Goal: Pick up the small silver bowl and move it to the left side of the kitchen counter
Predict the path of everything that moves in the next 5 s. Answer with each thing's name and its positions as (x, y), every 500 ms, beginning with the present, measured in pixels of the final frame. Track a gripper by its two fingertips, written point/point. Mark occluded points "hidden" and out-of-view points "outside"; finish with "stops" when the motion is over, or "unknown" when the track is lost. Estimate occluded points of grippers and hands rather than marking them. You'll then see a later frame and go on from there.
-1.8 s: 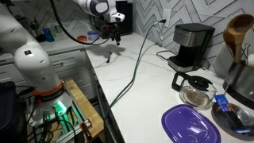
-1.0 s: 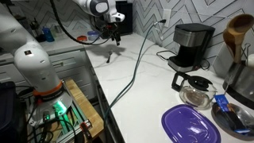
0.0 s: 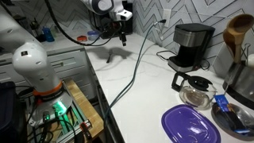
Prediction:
gripper: (124, 45)/(121, 40) (133, 47)/(134, 39) (139, 54)/(146, 43) (140, 60)/(150, 47) (143, 60)/(154, 46) (158, 71)/(176, 53) (174, 87)/(198, 70) (191, 106)/(217, 89) (205, 114)/(228, 98) (209, 120)/(230, 106) (211, 119)/(231, 104)

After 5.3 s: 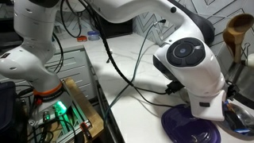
small silver bowl: (235, 120) (236, 116) (238, 111) (238, 111) (238, 111) (237, 111) (246, 116) (244, 109) (234, 95) (214, 80) (177, 66)
blue and black snack packet: (231, 115) (233, 113) (236, 111) (236, 111) (235, 111) (234, 111) (241, 116) (238, 110) (228, 99) (207, 84) (173, 69)
gripper: (210, 115)/(229, 101) (216, 116)/(230, 107) (223, 115)/(225, 114) (219, 117)/(223, 114) (222, 117)/(225, 115) (224, 117)/(225, 117) (235, 125)/(235, 125) (236, 122)/(237, 122) (224, 110)/(225, 110) (197, 90)/(197, 90) (166, 75)/(166, 75)

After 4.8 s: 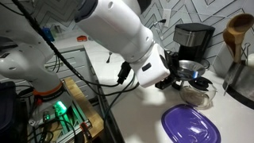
small silver bowl: (189, 70) (159, 60) (129, 50) (120, 47) (120, 47) (117, 41) (114, 39) (111, 42) (111, 45) (112, 46) (114, 45)
blue and black snack packet: (184, 73) (157, 63) (126, 52) (117, 50) (117, 50) hidden hidden hidden hidden (111, 46) (114, 45)
gripper: (177, 81)/(178, 80) (154, 69)/(154, 68) (134, 60)/(134, 59) (125, 56)/(125, 56) (125, 56)/(125, 56) (122, 47)/(122, 46) (116, 43)/(116, 43) (114, 46)/(113, 46) (112, 47)/(112, 47) (114, 47)/(114, 47) (117, 46)/(117, 45)

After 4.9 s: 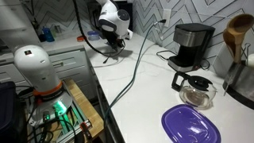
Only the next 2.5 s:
gripper: (117, 46)/(117, 46) (120, 46)/(119, 46) (121, 48)/(121, 47) (125, 46)/(122, 40) (119, 39)/(115, 30) (113, 36)/(109, 29)

